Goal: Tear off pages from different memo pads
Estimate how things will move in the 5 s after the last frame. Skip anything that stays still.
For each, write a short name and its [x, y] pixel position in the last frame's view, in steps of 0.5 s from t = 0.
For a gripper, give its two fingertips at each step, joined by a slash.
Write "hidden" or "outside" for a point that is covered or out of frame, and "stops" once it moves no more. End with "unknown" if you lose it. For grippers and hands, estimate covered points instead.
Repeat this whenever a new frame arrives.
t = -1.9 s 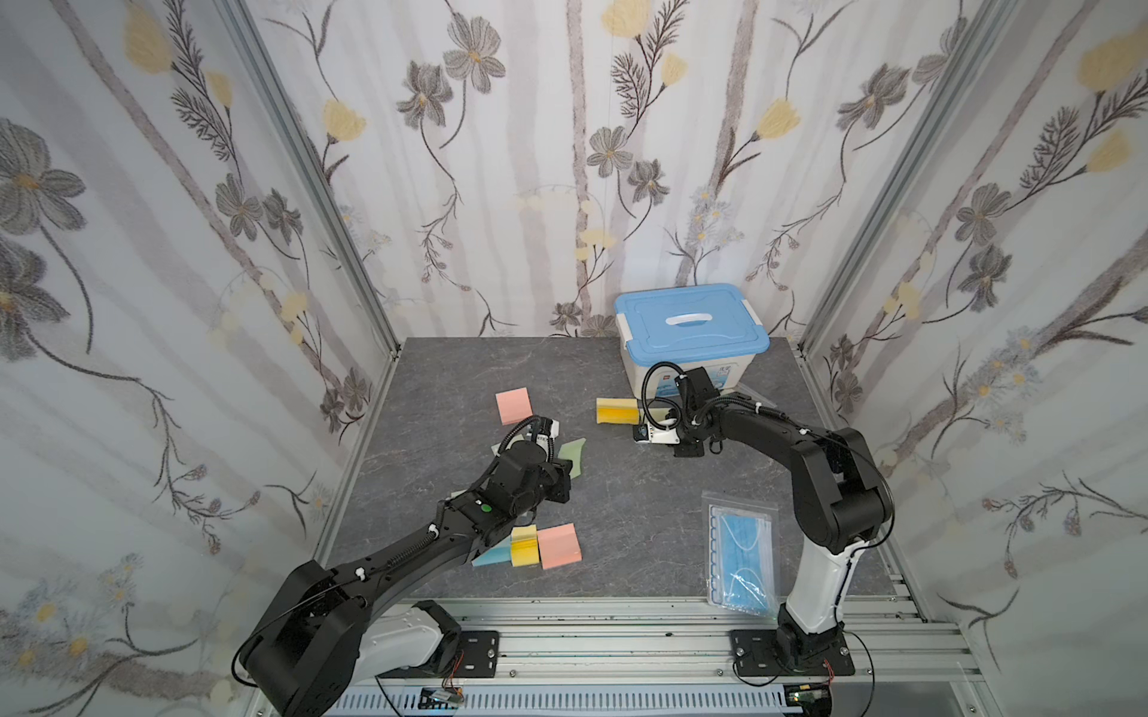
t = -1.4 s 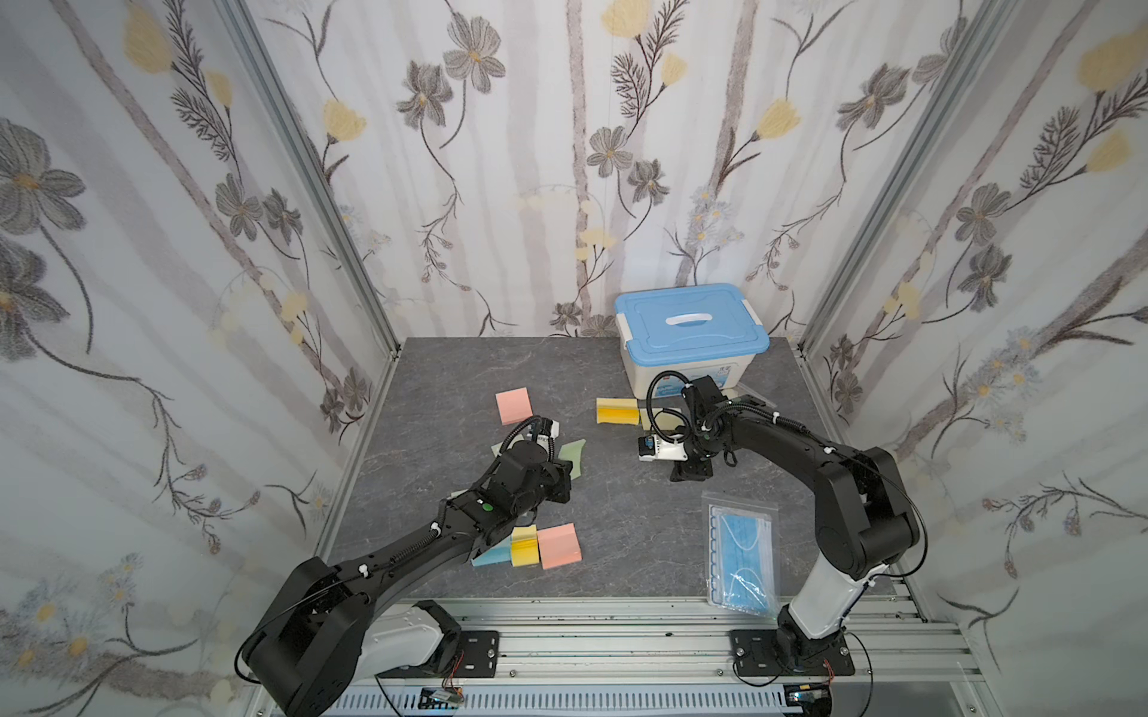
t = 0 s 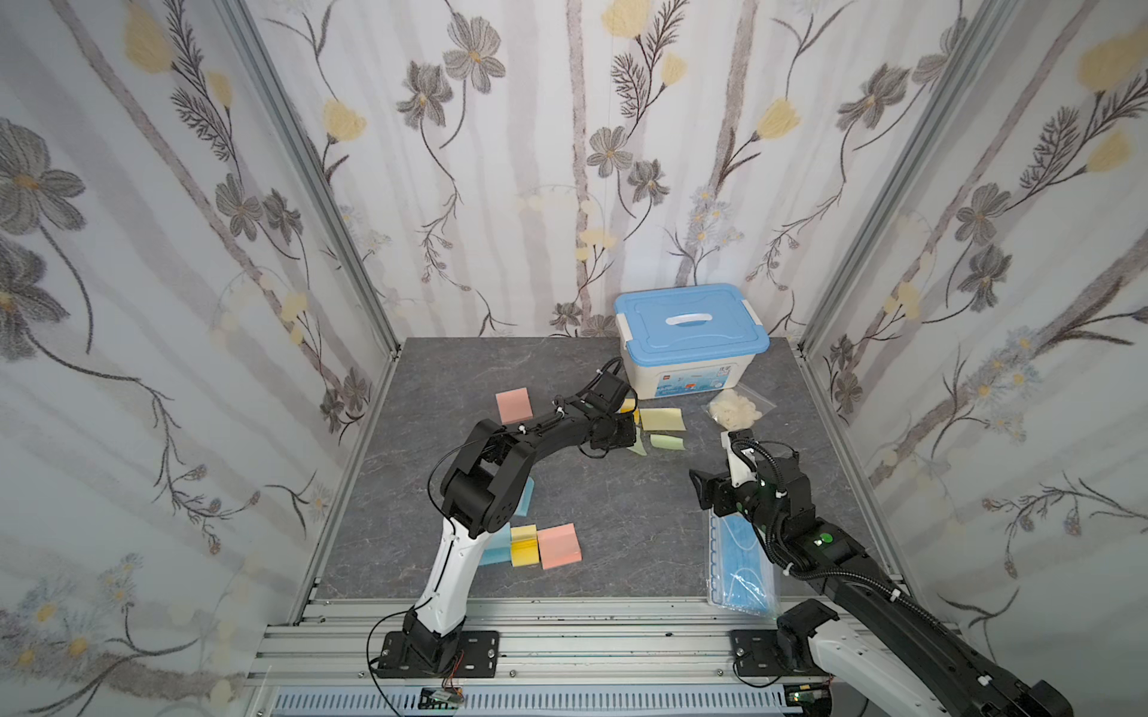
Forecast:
pink memo pad: [558, 547] [558, 547] [558, 547] [564, 542] [579, 531] [595, 519] [603, 513] stops
pink memo page: [558, 547] [558, 547] [558, 547] [564, 542] [579, 531] [595, 519] [603, 513] stops
left gripper: [633, 443]/[633, 432] [605, 466]/[605, 450] [573, 505]/[573, 485] [556, 540]/[556, 521] [575, 538]/[575, 521] [593, 535]/[593, 520] [601, 533]/[602, 518] stops
right gripper: [703, 505]/[691, 471] [704, 502]/[695, 468] [694, 512]/[684, 480] [676, 532]/[662, 502] [671, 537]/[657, 505] [666, 541]/[653, 509] stops

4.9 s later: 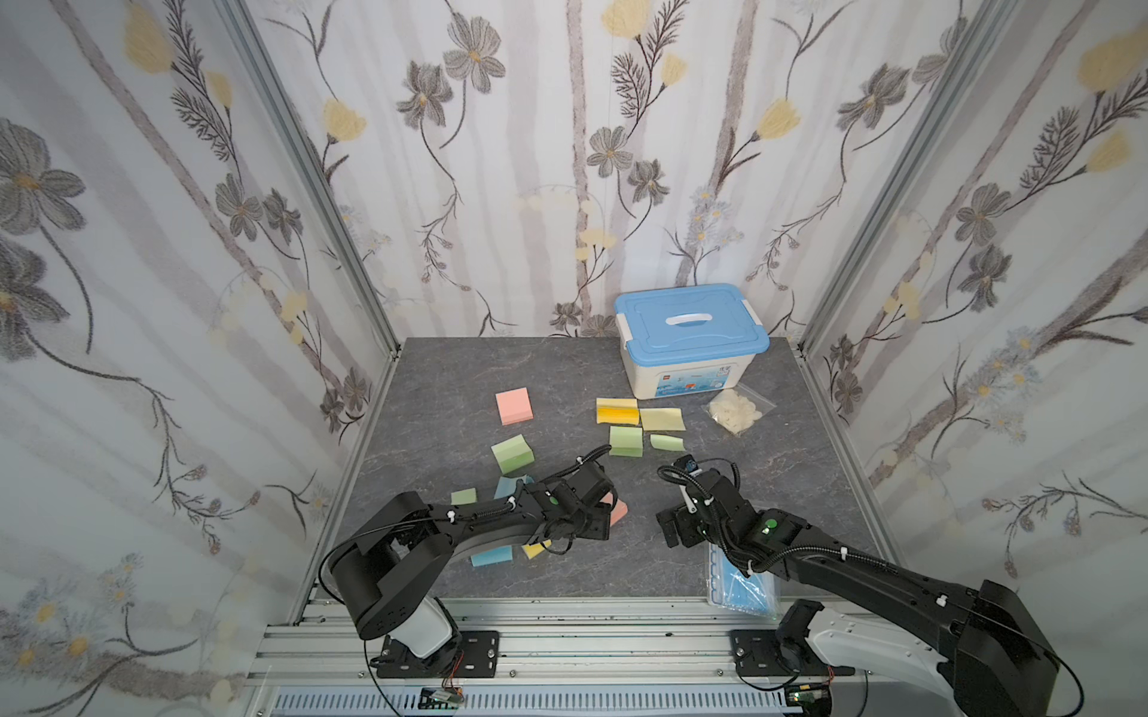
left gripper: [606, 532]/[608, 514] [608, 532]/[610, 514] [610, 532]/[612, 513] [611, 532]/[613, 512] [609, 530]/[611, 511] [606, 528]/[607, 510] [596, 526]/[598, 508] stops
right gripper: [669, 547]/[657, 514] [668, 546]/[656, 514] [668, 545]/[655, 513] [667, 545]/[654, 513] [666, 545]/[653, 513] [658, 541]/[646, 510] [642, 532]/[628, 502] [624, 522]/[610, 492] stops

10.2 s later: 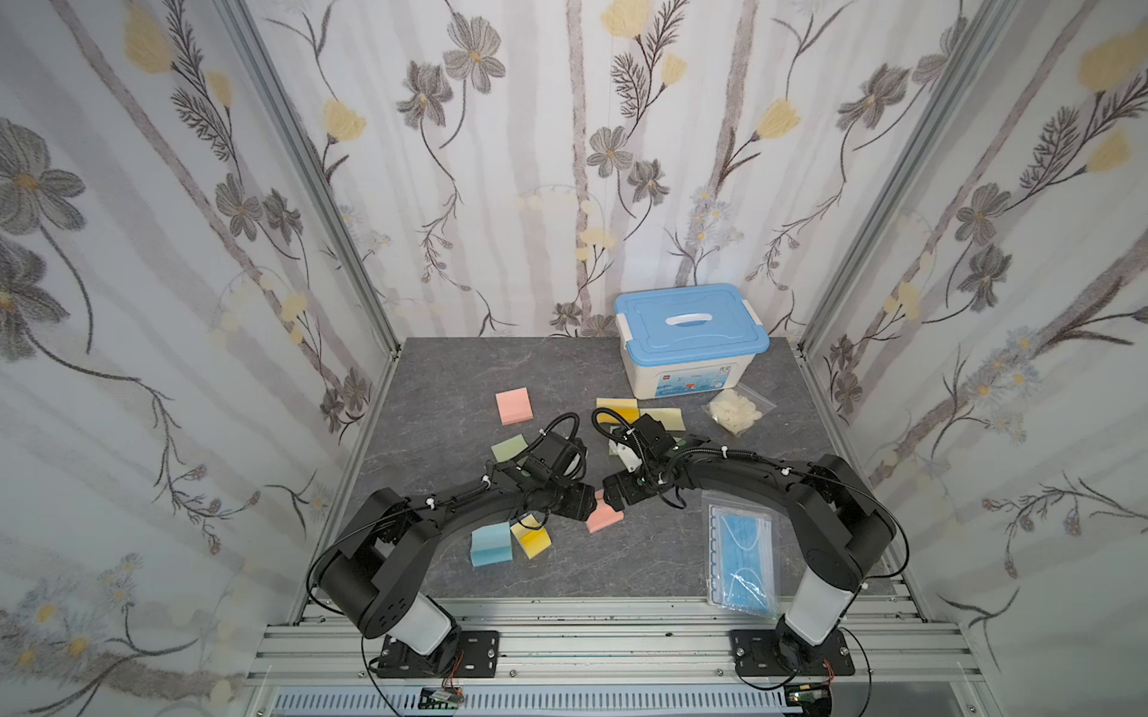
right gripper: [615, 511]/[603, 484] [619, 520]/[606, 493] [622, 525]/[608, 497] [621, 519]/[607, 492] [631, 518]/[617, 490] [643, 522]/[629, 494] [648, 525]/[633, 497] [646, 524]/[632, 495] [639, 516]/[626, 488] [619, 511]/[606, 486] [617, 511]/[605, 489]

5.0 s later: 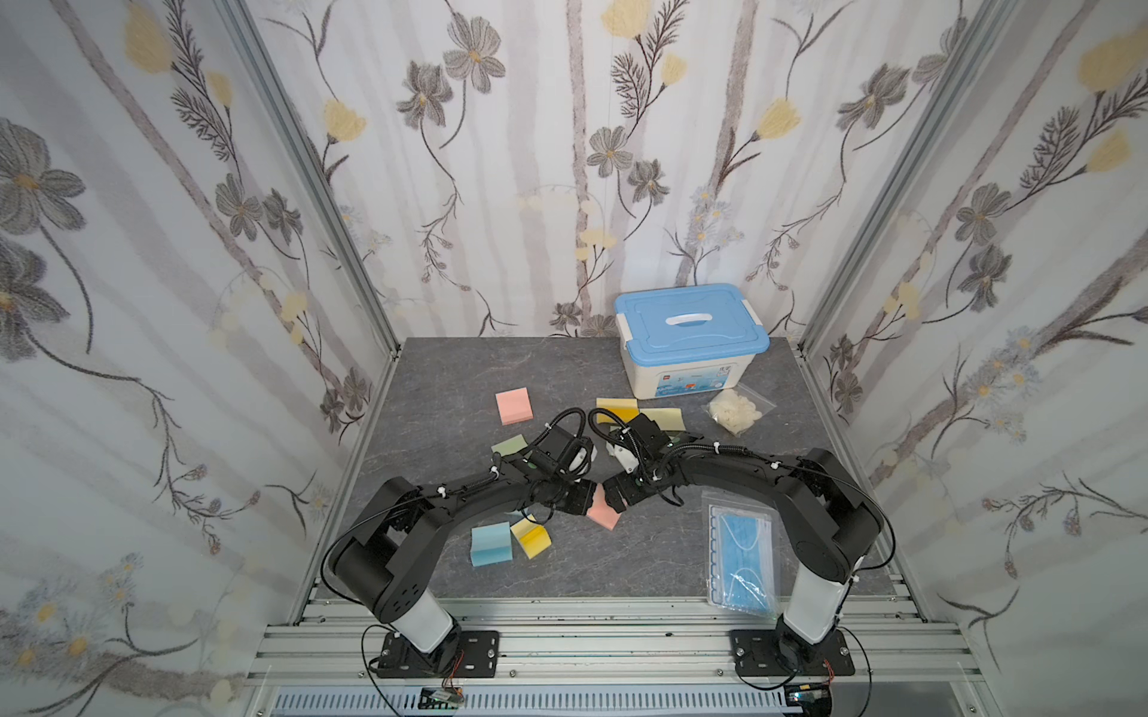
pink memo pad: [605, 507] [605, 507] [601, 506] [601, 507] [601, 503] [595, 502] [594, 500] [594, 497] [569, 490] [551, 486] [554, 489]
pink memo page: [605, 507] [605, 506] [599, 501] [601, 503] [602, 497] [598, 483] [601, 474] [605, 466] hidden hidden hidden
left gripper: [585, 511]/[592, 498] [581, 513]/[588, 501] [562, 511]/[567, 497] [534, 512]/[537, 497] [535, 516]/[541, 499] [557, 524]/[571, 495] [567, 517]/[583, 494] [574, 506]/[589, 493] [558, 501]/[568, 489] [545, 498]/[551, 486] [547, 500]/[554, 488]
right gripper: [617, 511]/[605, 489] [613, 506]/[599, 489] [611, 508]/[598, 497] [610, 509]/[601, 504] [616, 501]/[609, 495] [611, 485]/[605, 480] [616, 475]/[611, 470] [623, 466]/[619, 461] [654, 481]/[651, 474] [678, 493]/[676, 486] [674, 491]/[673, 484]

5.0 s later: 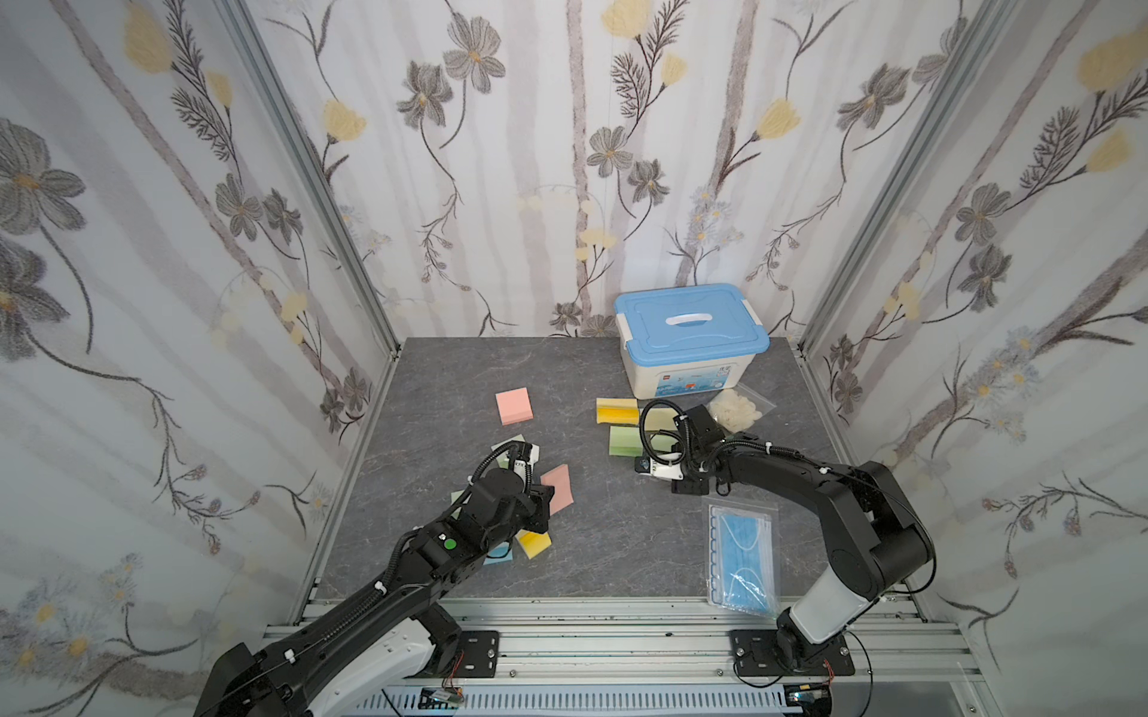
pink memo pad: [554, 489] [579, 489] [611, 482] [629, 471] stops
small yellow memo pad: [531, 538] [531, 538] [531, 538] [531, 538] [531, 538] [531, 538] [531, 538] [558, 525] [583, 528] [594, 529] [594, 529]
left gripper: [547, 500]/[554, 488] [572, 497]/[581, 484] [606, 484]/[610, 474] [623, 471]/[625, 461] [612, 466]/[612, 448] [588, 486]/[588, 461] [561, 527]/[560, 505] [574, 531]/[574, 516] [587, 534]/[589, 519] stops
right gripper: [674, 491]/[673, 484] [685, 480]/[667, 459] [693, 495]/[680, 464] [698, 504]/[687, 468] [700, 505]/[688, 469] [694, 508]/[682, 473] [679, 520]/[665, 486] [680, 527]/[664, 491] [682, 531]/[666, 496] [676, 536]/[659, 502] [669, 538]/[651, 505]

